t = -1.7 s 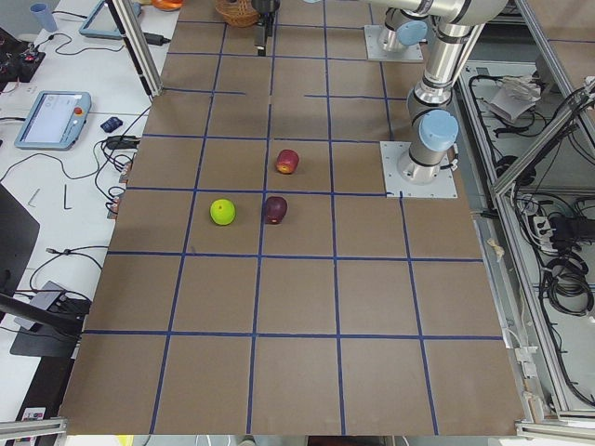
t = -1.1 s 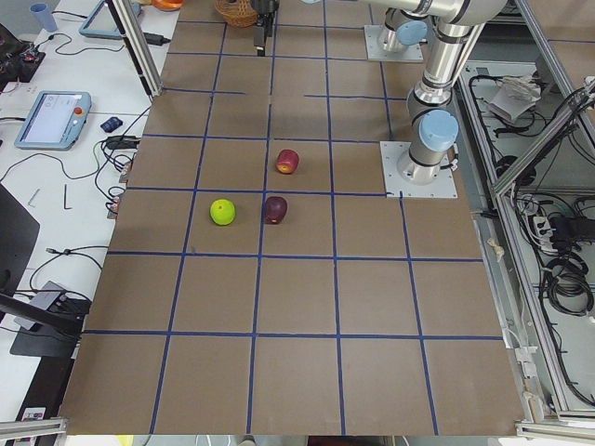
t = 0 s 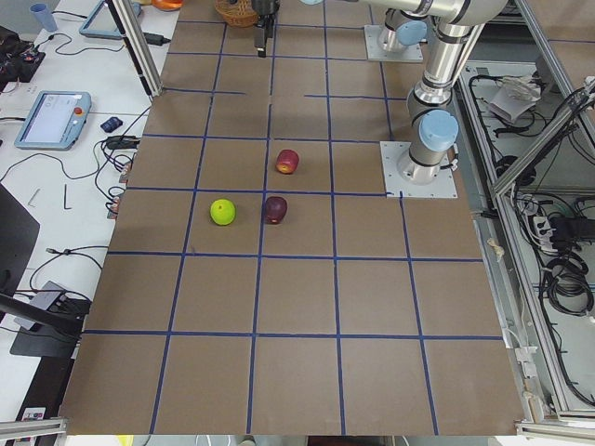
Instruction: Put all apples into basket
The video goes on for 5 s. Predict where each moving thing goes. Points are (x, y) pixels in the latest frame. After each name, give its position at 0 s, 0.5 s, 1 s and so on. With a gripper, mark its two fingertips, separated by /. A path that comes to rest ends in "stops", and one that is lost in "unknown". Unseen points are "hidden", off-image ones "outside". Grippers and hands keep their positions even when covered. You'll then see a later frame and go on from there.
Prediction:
red-yellow apple: (287, 162) (287, 162) (287, 162) (287, 162) (287, 161) (286, 161) (284, 149) (283, 116) (289, 101) (294, 86) (297, 80)
robot's left gripper: (262, 57)/(269, 39) (263, 58)/(271, 40) (256, 108)/(265, 88) (263, 146)/(274, 127) (276, 161)/(286, 143) (283, 167)/(292, 149) (279, 161)/(285, 149) (281, 114)/(284, 101) (294, 88)/(294, 75) (295, 85)/(294, 71) (277, 87)/(276, 66)

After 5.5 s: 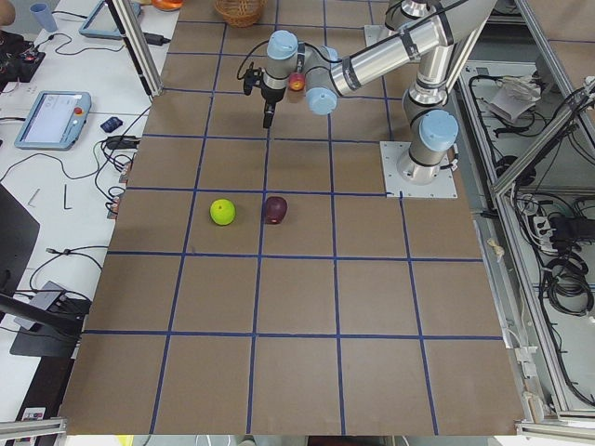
red-yellow apple: (297, 80) (297, 80) (297, 80) (297, 80) (297, 80) (297, 80) (296, 78) (277, 46) (254, 6) hidden hidden
dark red apple: (275, 210) (275, 210) (275, 210) (275, 210) (277, 212) (278, 214) (277, 214) (273, 200) (269, 180) (273, 123) (281, 95)
robot's left gripper: (266, 126)/(269, 107) (265, 183)/(267, 164) (264, 214)/(268, 193) (263, 215)/(268, 193) (274, 213)/(272, 191) (279, 223)/(272, 201) (280, 226)/(273, 203) (280, 222)/(274, 201) (270, 190)/(269, 170) (270, 129)/(271, 112) (286, 90)/(283, 73)
robot's right gripper: outside outside (279, 32)/(283, 19) (283, 56)/(285, 42) (283, 76)/(285, 62) (294, 88)/(293, 74) (298, 88)/(296, 77) (273, 62)/(274, 52) (252, 15)/(254, 6) outside outside

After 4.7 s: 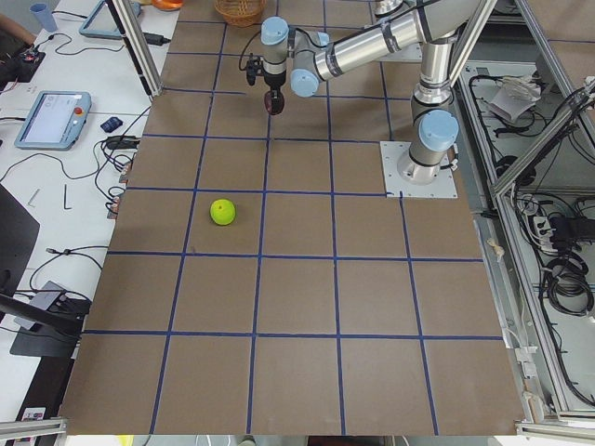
dark red apple: (274, 102) (285, 91) (296, 79) hidden hidden hidden hidden hidden (315, 80) (315, 81) hidden
green apple: (222, 212) (222, 212) (222, 212) (222, 212) (222, 212) (222, 212) (222, 212) (222, 212) (222, 208) (224, 192) (234, 156)
robot's left gripper: (277, 110)/(276, 93) (292, 85)/(288, 68) (292, 84)/(289, 66) (272, 85)/(269, 64) (258, 109)/(257, 87) (254, 141)/(259, 120) (242, 188)/(252, 166) (219, 215)/(231, 194) (215, 217)/(224, 196) (215, 189)/(224, 172) (224, 154)/(232, 137)
robot's right gripper: outside outside outside (248, 6)/outside (263, 49)/(263, 38) (283, 60)/(284, 47) (292, 74)/(299, 62) (301, 83)/(308, 70) (305, 85)/(311, 72) (309, 87)/(315, 74) (312, 87)/(316, 75)

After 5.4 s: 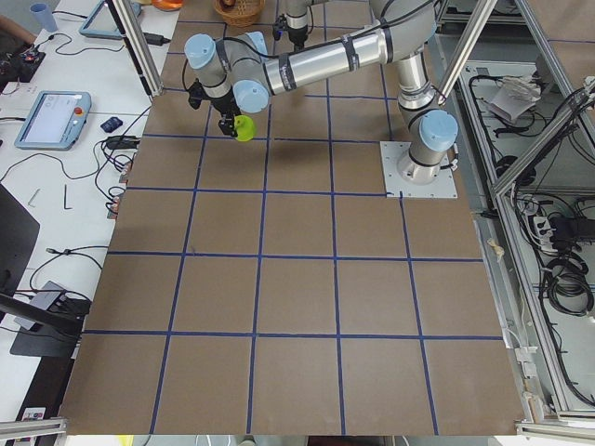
green apple: (243, 128) (262, 105) (281, 81) (286, 75) (286, 75) (286, 76) (286, 76) (286, 76) (286, 75) (272, 55) (258, 34)
robot's left gripper: (237, 135)/(240, 117) (263, 95)/(262, 80) (281, 77)/(279, 64) (279, 83)/(276, 68) (257, 75)/(255, 58) (258, 92)/(263, 73) (272, 74)/(275, 55) (274, 65)/(277, 46) stops
robot's right gripper: (298, 70)/(300, 57) (268, 21)/(267, 10) outside outside outside (249, 21)/(251, 11) (262, 63)/(267, 49) (276, 79)/(279, 64) (285, 85)/(287, 70) (282, 85)/(285, 72) (257, 49)/(258, 39)

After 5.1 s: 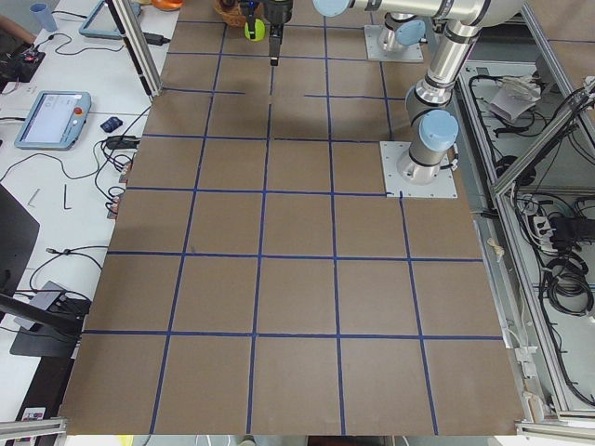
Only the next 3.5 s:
robot's right gripper: (253, 38)/(252, 28) (244, 2)/outside outside outside outside outside outside outside

